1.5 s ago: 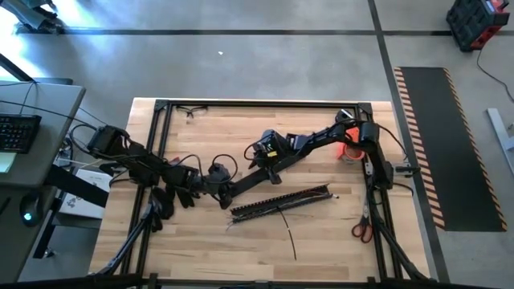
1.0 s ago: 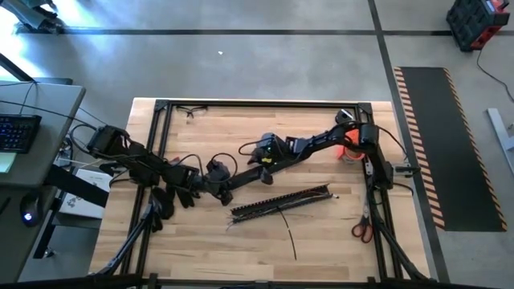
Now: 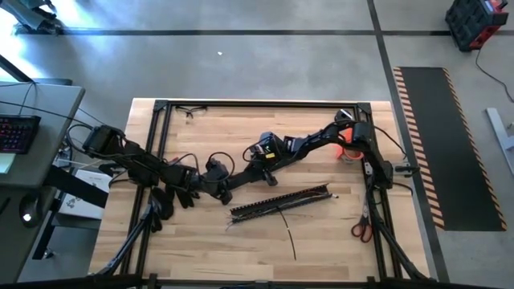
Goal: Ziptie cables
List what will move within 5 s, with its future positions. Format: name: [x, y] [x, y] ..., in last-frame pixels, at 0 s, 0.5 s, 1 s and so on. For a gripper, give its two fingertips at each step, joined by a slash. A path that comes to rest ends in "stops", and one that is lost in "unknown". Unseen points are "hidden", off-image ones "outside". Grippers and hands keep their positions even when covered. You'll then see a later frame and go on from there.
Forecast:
flat black duct cover: [266, 169] [270, 176] [275, 183] [277, 189] [278, 195] [279, 200] [280, 203] [281, 203] [282, 205] [283, 208] [285, 210]
robot's left gripper: [237, 178]/[237, 178] [235, 169]/[235, 169] [228, 172]/[228, 172] [226, 180]/[226, 180] [228, 191]/[228, 191] [233, 200]/[233, 200] [235, 203]/[235, 203] [241, 213]/[241, 213] [247, 216]/[247, 216] stops
robot's right gripper: [254, 185]/[250, 176] [253, 174]/[252, 165] [261, 178]/[258, 168] [267, 198]/[264, 187] [271, 207]/[267, 196] [271, 210]/[267, 199] [273, 210]/[269, 200] [273, 211]/[269, 200] [274, 211]/[270, 201] [276, 213]/[272, 203] [276, 217]/[273, 207]

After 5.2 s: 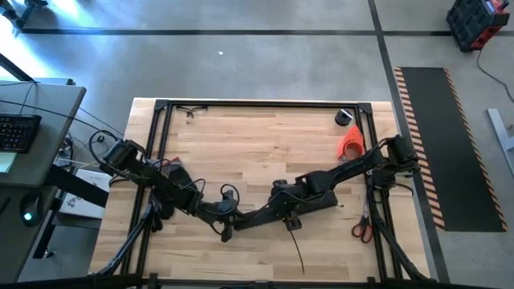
flat black duct cover: [285, 211] [284, 210] [282, 209] [281, 209] [280, 208] [280, 207] [279, 205] [277, 201] [275, 206] [273, 202] [273, 200]
black slotted duct with zip-tied cables: [285, 213] [284, 211] [282, 210] [281, 210] [280, 209] [280, 208] [279, 206] [277, 202] [275, 206] [273, 203] [273, 201]
robot's left gripper: [247, 217]/[247, 217] [247, 214]/[247, 214] [248, 206]/[248, 206] [253, 201]/[253, 201] [265, 204]/[265, 210] [267, 197]/[267, 209] [268, 199]/[267, 211] [266, 194]/[265, 207] [265, 198]/[265, 211] [263, 200]/[263, 213] [257, 210]/[257, 215]
robot's right gripper: [276, 217]/[273, 207] [276, 218]/[274, 208] [272, 215]/[270, 205] [269, 212]/[265, 192] [279, 218]/[276, 198] [277, 214]/[276, 195] [277, 212]/[276, 198] [275, 208]/[275, 194] [273, 211]/[272, 197] [275, 209]/[272, 191] [307, 193]/[308, 186]

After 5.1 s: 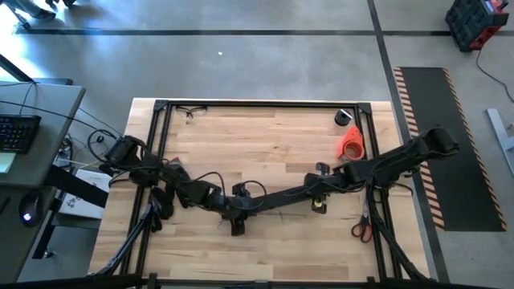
flat black duct cover: [273, 200] [272, 187] [269, 183] [262, 178] [263, 176] [266, 176] [267, 177] [267, 176] stops
black slotted duct with zip-tied cables: [273, 201] [272, 188] [269, 184] [262, 179] [263, 177] [266, 177] [267, 178] [267, 177] stops
robot's left gripper: [256, 211]/[256, 213] [255, 171]/[255, 171] [266, 183]/[266, 183] [263, 195]/[263, 195] [240, 203]/[240, 203] [231, 187]/[231, 187] [245, 189]/[245, 189] [217, 163]/[217, 163] [205, 169]/[205, 169] [215, 171]/[215, 171] [213, 173]/[213, 173]
robot's right gripper: [309, 193]/[309, 189] [297, 213]/[297, 211] [279, 204]/[279, 203] [251, 187]/[251, 186] [282, 145]/[282, 144] [303, 165]/[303, 165] [313, 168]/[313, 167] [308, 178]/[308, 178] [326, 174]/[326, 174] [313, 178]/[313, 178] [315, 173]/[315, 173]

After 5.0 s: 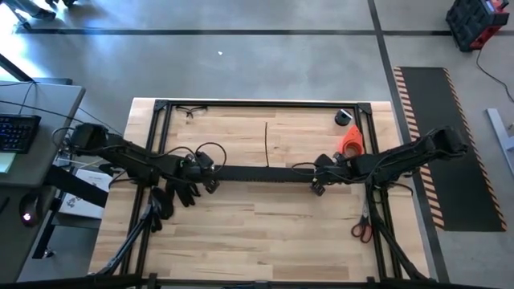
robot's left gripper: [213, 173]/[213, 173] [215, 165]/[215, 165] [220, 141]/[220, 141] [201, 138]/[201, 138] [192, 136]/[192, 136] [201, 143]/[201, 143] [205, 157]/[205, 157] [207, 160]/[207, 160] stops
robot's right gripper: [315, 173]/[315, 173] [326, 167]/[326, 167] [319, 159]/[319, 159] [322, 162]/[322, 162] [327, 162]/[327, 162] [326, 169]/[326, 169] stops

